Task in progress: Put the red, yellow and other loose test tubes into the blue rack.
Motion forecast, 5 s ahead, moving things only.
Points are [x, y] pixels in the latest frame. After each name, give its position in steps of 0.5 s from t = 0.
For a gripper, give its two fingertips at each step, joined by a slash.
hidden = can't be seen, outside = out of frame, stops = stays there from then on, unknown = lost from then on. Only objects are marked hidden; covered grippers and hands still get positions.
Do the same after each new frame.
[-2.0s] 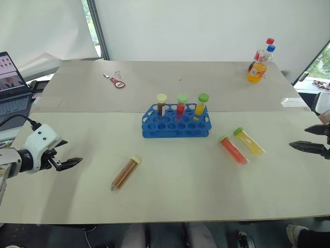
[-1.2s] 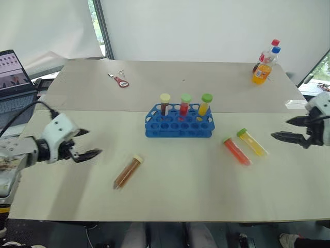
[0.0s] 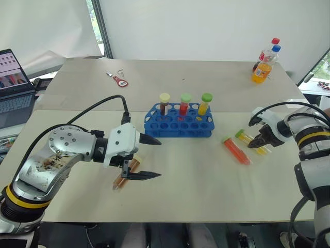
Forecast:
yellow test tube with green cap: [253, 143] [224, 116] [213, 112] [207, 111] [205, 113] [205, 117] [205, 122] [206, 122] [205, 122] [204, 121] hidden
red test tube with green cap: [237, 151] [236, 150] [237, 151] [236, 151] [236, 151] [236, 151] [236, 151] [237, 151] [232, 149] [210, 139] [178, 107]
left gripper: [162, 144]/[162, 175] [151, 129]/[156, 157] [155, 128]/[160, 157] [159, 127]/[164, 155] [159, 125]/[165, 152] [158, 124]/[165, 151] [157, 124]/[164, 150] [163, 157]/[159, 189] [157, 156]/[156, 187] [147, 148]/[149, 177] [140, 135]/[146, 162]
right gripper: [253, 139]/[247, 147] [225, 114]/[219, 121] [215, 110]/[206, 116] [209, 109]/[200, 113] [212, 111]/[202, 116] [224, 117]/[211, 126] [236, 123]/[220, 136] [241, 143]/[228, 154] [233, 143]/[225, 152] [212, 134]/[205, 142] [183, 105]/[172, 108]

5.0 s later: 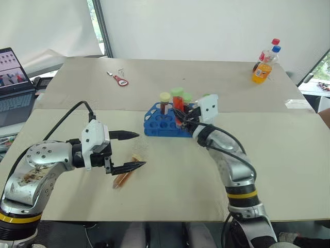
red test tube with green cap: [178, 107] [183, 112] [183, 118] [183, 120] [183, 120] [187, 120] [189, 120] stops
brown test tube with cream cap: [127, 172] [126, 172] [125, 172] [125, 173] [125, 173] [129, 171] [127, 165] [142, 135] [171, 108] [175, 111] [174, 111]
left gripper: [140, 135]/[146, 162] [142, 134]/[150, 160] [145, 129]/[155, 154] [145, 122]/[155, 146] [118, 133]/[128, 154] [125, 158]/[137, 175] [128, 160]/[134, 165] [145, 129]/[151, 136] [172, 100]/[180, 105] [175, 103]/[183, 109] [174, 103]/[182, 108]
right gripper: [183, 105]/[172, 108] [188, 107]/[175, 110] [190, 110]/[173, 114] [196, 119]/[176, 127] [198, 131]/[193, 156] [200, 144]/[203, 175] [202, 147]/[206, 179] [206, 146]/[208, 178] [201, 138]/[190, 162] [208, 142]/[194, 164] [210, 138]/[193, 156]

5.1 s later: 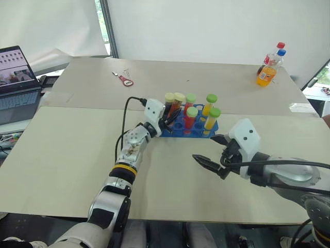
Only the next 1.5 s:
brown test tube with cream cap: [174, 111] [169, 113] [166, 118] [166, 120]
left gripper: [173, 103]/[181, 108] [166, 109]/[176, 111] [136, 113]/[151, 124] [103, 117]/[118, 136]
right gripper: [210, 137]/[192, 155] [212, 126]/[191, 139] [230, 124]/[211, 139] [252, 121]/[236, 141]

